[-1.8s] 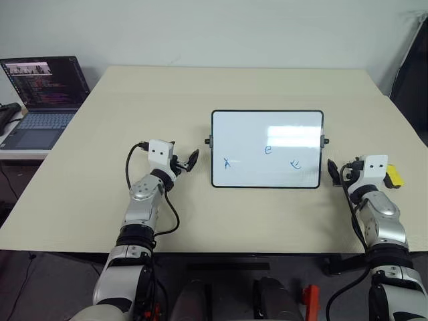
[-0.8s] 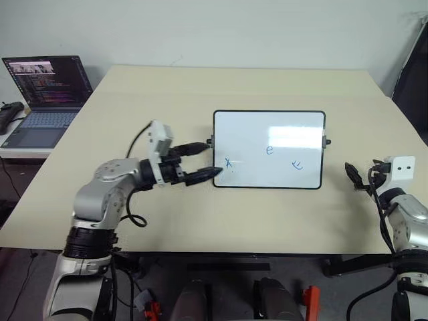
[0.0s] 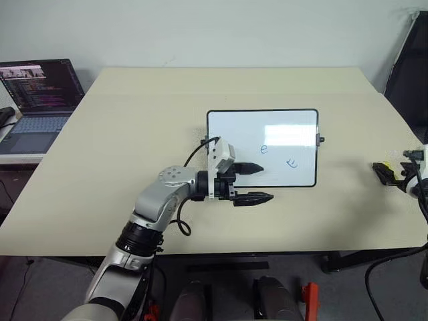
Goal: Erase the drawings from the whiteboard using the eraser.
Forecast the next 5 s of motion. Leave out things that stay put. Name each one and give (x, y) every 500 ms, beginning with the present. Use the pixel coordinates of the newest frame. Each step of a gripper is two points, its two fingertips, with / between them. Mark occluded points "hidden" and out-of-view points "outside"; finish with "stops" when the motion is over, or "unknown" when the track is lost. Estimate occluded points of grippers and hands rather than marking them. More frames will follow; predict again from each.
yellow and black eraser: (386, 173) (386, 173) (382, 168) (341, 126) (261, 123) (227, 163) (233, 157) (295, 158) (333, 162) (314, 140) (284, 120)
left gripper: (264, 169)/(274, 197) (262, 171)/(273, 198) (258, 170)/(269, 197) (225, 163)/(236, 188) (189, 159)/(201, 184) (188, 163)/(201, 187) (194, 155)/(207, 181) (199, 147)/(211, 174) (200, 146)/(211, 174) (206, 150)/(217, 178) (215, 156)/(226, 183)
right gripper: (372, 164)/(388, 165) (372, 173)/(388, 167) (369, 165)/(385, 164) (326, 123)/(348, 124) (245, 123)/(267, 119) (218, 165)/(230, 157) (221, 160)/(236, 152) (277, 160)/(298, 153) (314, 165)/(335, 158) (297, 141)/(317, 136) (270, 119)/(288, 118)

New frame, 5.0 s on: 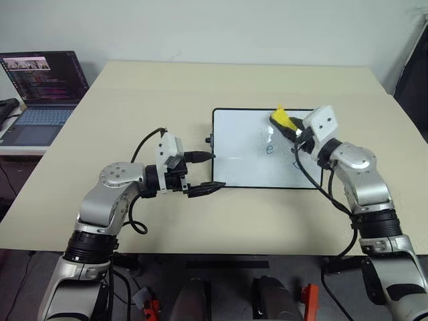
yellow and black eraser: (284, 120) (270, 136) (255, 175) (272, 149) (320, 158) (352, 167) (329, 151) (308, 145) (291, 170) (310, 170) (366, 143)
left gripper: (215, 156)/(226, 183) (215, 157)/(225, 185) (214, 157)/(224, 185) (214, 153)/(224, 180) (199, 143)/(210, 171) (191, 137)/(202, 164) (202, 140)/(213, 169) (213, 147)/(223, 177) (215, 151)/(225, 180) (216, 152)/(226, 180) (234, 153)/(242, 183)
right gripper: (270, 119)/(288, 118) (258, 138)/(274, 132) (245, 177)/(257, 169) (260, 149)/(275, 145) (304, 158)/(324, 153) (332, 169)/(354, 163) (311, 151)/(333, 148) (294, 143)/(313, 142) (278, 171)/(295, 167) (297, 170)/(314, 167) (354, 139)/(371, 144)

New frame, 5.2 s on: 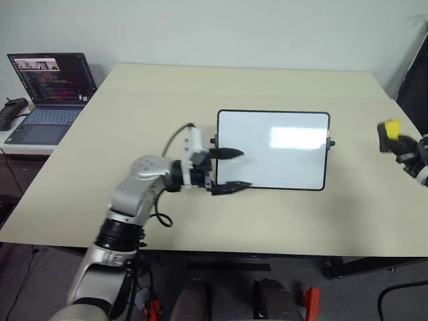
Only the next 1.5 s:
yellow and black eraser: (391, 131) (380, 163) (383, 173) (385, 181)
left gripper: (244, 153)/(252, 184) (236, 151)/(249, 177) (201, 135)/(221, 153) (170, 123)/(196, 133)
right gripper: (379, 126)/(397, 135) (357, 153)/(378, 158) (344, 155)/(369, 157) (332, 158)/(361, 157)

